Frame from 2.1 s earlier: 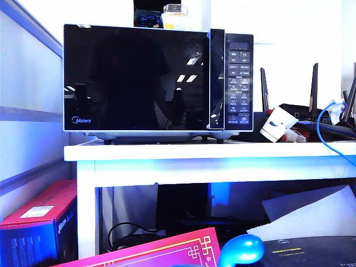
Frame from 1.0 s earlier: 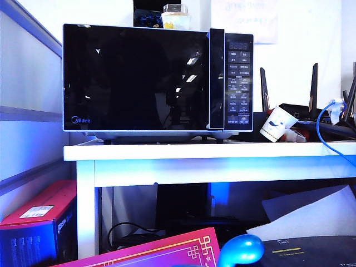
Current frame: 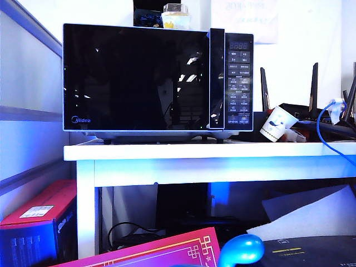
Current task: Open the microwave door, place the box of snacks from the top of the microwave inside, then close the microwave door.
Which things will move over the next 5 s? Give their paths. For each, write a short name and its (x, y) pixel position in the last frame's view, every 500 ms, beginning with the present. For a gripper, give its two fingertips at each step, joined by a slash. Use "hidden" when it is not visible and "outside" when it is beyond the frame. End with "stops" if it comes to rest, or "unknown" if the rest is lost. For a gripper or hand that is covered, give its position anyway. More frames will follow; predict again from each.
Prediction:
robot's right gripper: outside (213, 19)/(241, 28) (208, 48)/(236, 54) (201, 58)/(227, 63) (206, 64)/(219, 66) (207, 64)/(219, 66) (208, 61)/(221, 63) (201, 37)/(234, 41) outside (230, 13)/(249, 32) (218, 26)/(234, 47)

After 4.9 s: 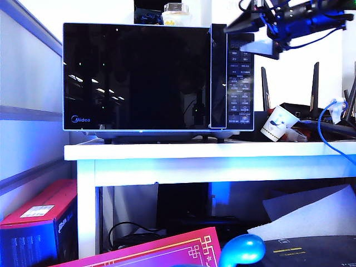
robot's left gripper: outside outside outside outside outside outside (141, 3)/(141, 3) (145, 21)/(145, 21) (145, 22)/(145, 22) (145, 22)/(145, 22) (150, 22)/(150, 22)
robot's right gripper: (223, 28)/(240, 49) (209, 25)/(224, 46) (211, 13)/(221, 42) (219, 1)/(226, 34) outside/(221, 30) outside/(211, 26) outside/(203, 24) outside/(205, 24) outside/(225, 23) outside/(241, 27) (224, 28)/(245, 41)

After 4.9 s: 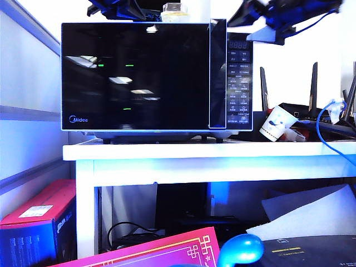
black microwave door: (144, 76) (144, 76) (142, 72) (142, 70) (138, 67) (135, 66) (128, 64) (115, 63) (102, 62) (68, 60) (40, 60)
robot's left gripper: (149, 22)/(149, 22) outside outside outside outside outside outside (141, 11)/(141, 11) (138, 20)/(138, 20) (131, 27)/(131, 27) (120, 29)/(120, 29)
robot's right gripper: (225, 24)/(246, 38) (220, 31)/(241, 44) (220, 9)/(235, 30) outside/(221, 10) outside/(216, 1) outside outside outside outside outside outside

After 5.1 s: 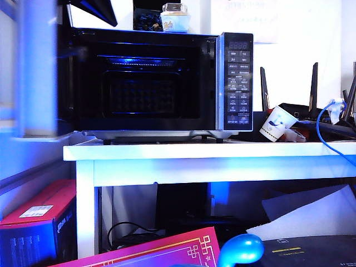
black microwave door: (37, 60) (26, 62) (22, 62) stops
snack box with clear lid: (175, 18) (175, 18) (175, 18) (172, 19) (172, 19) (175, 19) (175, 18) (178, 19) (185, 19) stops
robot's left gripper: (118, 30)/(118, 30) (114, 32)/(114, 32) (102, 34)/(102, 34) (94, 26)/(94, 26) (93, 25)/(93, 25) (93, 25)/(93, 25) (92, 23)/(92, 23) stops
robot's right gripper: outside outside outside (154, 7)/(187, 13) (158, 8)/(190, 10) (161, 6)/(193, 6) (158, 13)/(190, 14) (166, 20)/(197, 20) (169, 24)/(200, 25) (168, 20)/(198, 21) (168, 25)/(198, 26)

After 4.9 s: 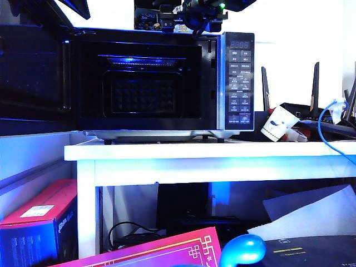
snack box with clear lid: (186, 19) (182, 19) (182, 17) (189, 6) hidden hidden (162, 2) (163, 24) (162, 68) (163, 88) (160, 84)
robot's right gripper: (168, 25)/(198, 26) (173, 26)/(191, 26) (173, 24)/(192, 24) outside outside outside outside (160, 12)/(178, 18) (156, 61)/(174, 64) (158, 84)/(176, 84) (153, 81)/(171, 81)

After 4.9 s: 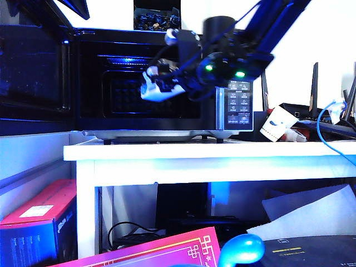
snack box with clear lid: (161, 82) (151, 91) (148, 96) (151, 102) (152, 107) stops
robot's left gripper: (92, 23)/(92, 23) (92, 23)/(92, 23) (91, 23)/(91, 23) (91, 24)/(91, 24) (91, 24)/(91, 24) (91, 24)/(91, 24) (91, 24)/(91, 24) (91, 24)/(91, 24) (91, 24)/(91, 24) (89, 21)/(89, 21) outside
robot's right gripper: (155, 81)/(173, 81) (140, 90)/(157, 90) (141, 97)/(158, 96) (136, 93)/(164, 92) (133, 90)/(161, 88) (150, 87)/(168, 86) (160, 102)/(161, 102) (152, 116)/(153, 116) (149, 114)/(150, 114) (163, 100)/(165, 100) outside

